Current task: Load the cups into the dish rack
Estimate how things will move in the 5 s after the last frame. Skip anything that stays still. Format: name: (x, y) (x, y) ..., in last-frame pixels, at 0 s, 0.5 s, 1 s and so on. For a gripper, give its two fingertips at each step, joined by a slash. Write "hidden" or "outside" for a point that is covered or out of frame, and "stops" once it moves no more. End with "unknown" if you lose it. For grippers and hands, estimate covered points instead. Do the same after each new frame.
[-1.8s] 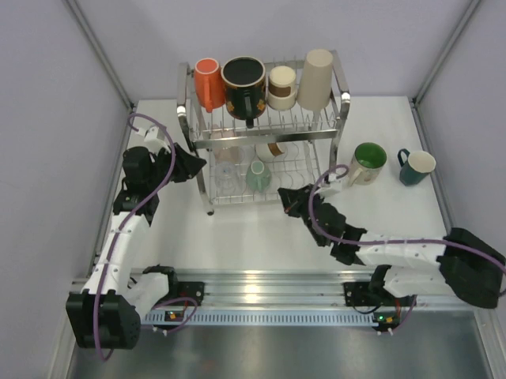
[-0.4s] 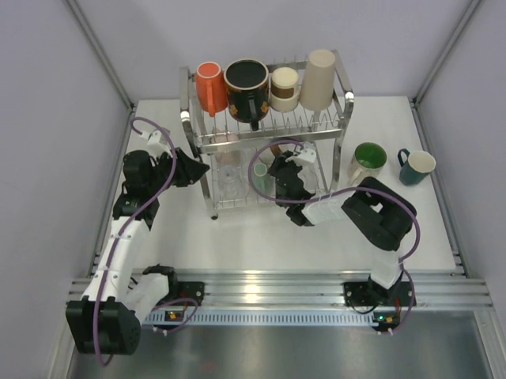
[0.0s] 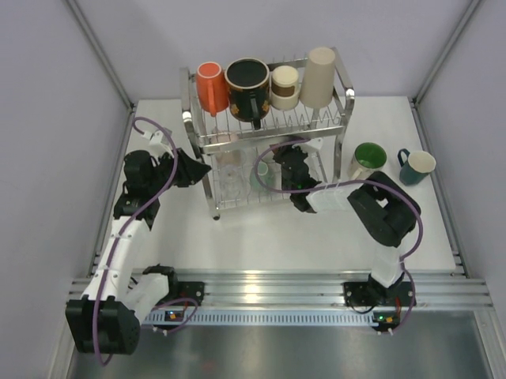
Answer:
two-tier metal dish rack: (266, 132) (266, 130) (266, 130) (266, 128) (265, 125) (263, 122) (258, 119) (254, 117) (253, 116) (248, 116) (245, 117)
small cream cup with brown band: (274, 150) (273, 148) (273, 148) (272, 146) (269, 143) (266, 140) (263, 136) (260, 133) (259, 131) (255, 132) (253, 133)
robot's left gripper: (204, 168)/(210, 167) (207, 168)/(212, 168) (207, 168)/(212, 168) (208, 168)/(213, 167) (209, 167)/(214, 167) (210, 167)/(214, 167) (203, 160)/(208, 159) (192, 151)/(197, 150) (192, 151)/(197, 150) (188, 152)/(193, 151) (169, 152)/(186, 143)
robot's right gripper: (284, 140)/(284, 140) (276, 142)/(277, 142) (271, 147)/(271, 147) (281, 139)/(282, 139) (278, 137)/(278, 138) (267, 141)/(267, 141) (282, 142)/(282, 142) (309, 153)/(320, 157) (307, 137)/(325, 141) (317, 143)/(330, 145) (357, 151)/(368, 157)

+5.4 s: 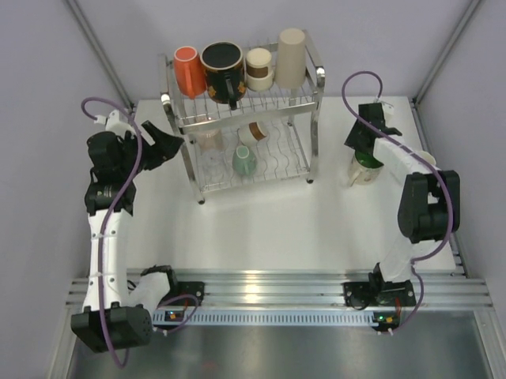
floral mug with green interior: (367, 164) (368, 166) (368, 186) (342, 187) (315, 188) (307, 175) (305, 175) (299, 175) (292, 175) (286, 175) (286, 168)
robot's left gripper: (164, 149)/(181, 139) (200, 159)/(216, 155) (221, 175)/(232, 173) (249, 197)/(257, 193) (276, 213)/(286, 209) (293, 205)/(302, 202) (297, 198)/(301, 197) (296, 202)/(297, 201) (288, 203)/(290, 203) (279, 193)/(283, 193) (281, 185)/(285, 185)
robot's right gripper: (352, 145)/(363, 150) (356, 155)/(358, 155) (363, 170)/(365, 171) (344, 176)/(345, 177) (318, 177)/(318, 177) (312, 164)/(312, 165) (312, 168)/(312, 168) (312, 175)/(312, 176) (308, 187)/(311, 188) (311, 196)/(320, 198) (321, 191)/(330, 192)

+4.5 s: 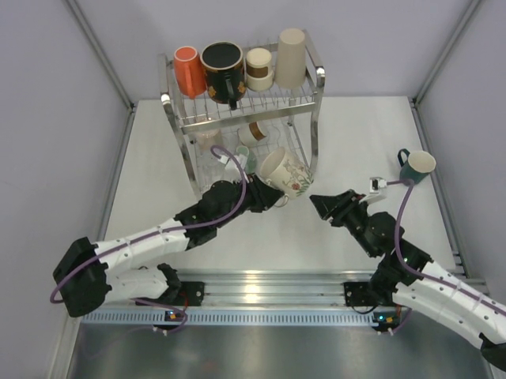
floral mug with green interior: (285, 174) (286, 167) (286, 160) (284, 153) (278, 145) stops
robot's left gripper: (280, 192)/(283, 192) (281, 186)/(285, 186) (279, 177)/(283, 178) (280, 169)/(284, 170) (273, 162)/(278, 163) (277, 152)/(286, 153) (255, 167)/(275, 167) (201, 179)/(219, 170) (189, 174)/(208, 164) (183, 174)/(203, 165) (181, 171)/(198, 164)
robot's right gripper: (312, 196)/(320, 198) (322, 191)/(330, 192) (330, 191)/(339, 192) (333, 191)/(342, 191) (334, 192)/(344, 192) (331, 192)/(341, 192) (308, 188)/(321, 188) (272, 168)/(290, 165) (267, 162)/(285, 160) (270, 158)/(286, 158) (271, 159)/(286, 158)

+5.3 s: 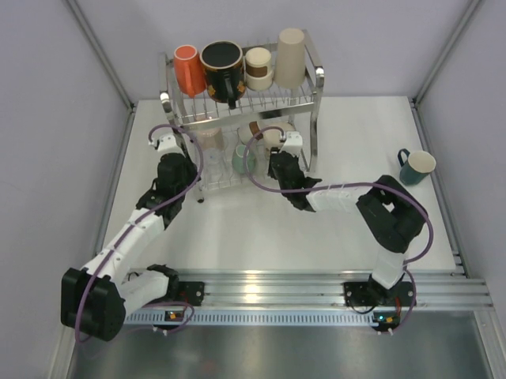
floral mug with green interior: (278, 142) (275, 134) (273, 130) (269, 128) (266, 124) (271, 121) (273, 122) (272, 123) stops
small cream cup with brown band: (252, 132) (251, 132) (249, 132) (243, 132) (239, 132) (239, 132) (240, 133) (239, 135) stops
robot's right gripper: (273, 160)/(283, 160) (274, 153)/(278, 154) (270, 148)/(274, 149) (262, 146)/(266, 146) (261, 142)/(264, 142) (265, 137)/(274, 137) (269, 154)/(278, 152) (286, 173)/(291, 173) (335, 142)/(337, 143) (314, 120)/(314, 120) (304, 139)/(304, 139)

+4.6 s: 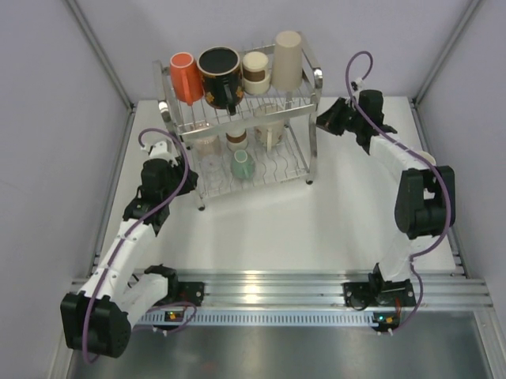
two-tier metal dish rack: (243, 121) (243, 121) (245, 122) (250, 125) (256, 129) (265, 136) (270, 140) stops
floral mug with green interior: (270, 125) (270, 125) (272, 127) (279, 133) (286, 137) (294, 144) (298, 147) stops
small cream cup with brown band: (236, 137) (236, 137) (239, 138) (245, 141) (251, 145) (259, 151) (262, 156) stops
robot's left gripper: (190, 177)/(197, 175) (191, 177)/(198, 175) (191, 175)/(198, 173) (191, 174)/(198, 173) (195, 176)/(202, 174) (203, 183)/(210, 182) (206, 192)/(222, 188) (202, 189)/(221, 184) (190, 178)/(214, 173) (188, 172)/(211, 169) (186, 168)/(211, 166)
robot's right gripper: (312, 122)/(312, 122) (304, 141)/(304, 141) (312, 155)/(312, 155) (318, 164)/(318, 164) (324, 177)/(324, 177) (329, 184)/(330, 184) (341, 179)/(343, 180) (384, 147)/(389, 153) (407, 136)/(417, 148) (420, 145)/(426, 159) (427, 151)/(428, 165)

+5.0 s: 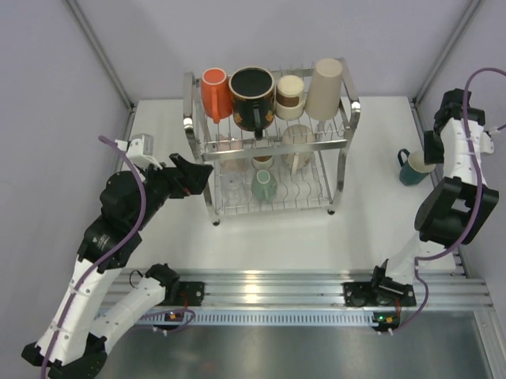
dark teal mug: (416, 167) (416, 167) (414, 166) (408, 164) (431, 141) (409, 127) (421, 111) (425, 107) (399, 136) (394, 142) (389, 143)
robot's left gripper: (186, 168)/(211, 166) (186, 166)/(212, 163) (183, 165)/(209, 161) (177, 163)/(203, 158) (205, 151)/(220, 155) (234, 149)/(236, 155) (326, 146)/(329, 156) (372, 148)/(380, 164) (379, 156)/(388, 167) (382, 170)/(383, 171) (376, 170)/(378, 172)
robot's right gripper: (427, 151)/(428, 165) (423, 152)/(419, 165) (413, 153)/(411, 162) (404, 155)/(405, 157) (437, 127)/(438, 129) (401, 133)/(402, 133) (444, 110)/(446, 108) (414, 121)/(415, 119) (390, 148)/(391, 146) (386, 158)/(387, 155) (383, 152)/(388, 144)

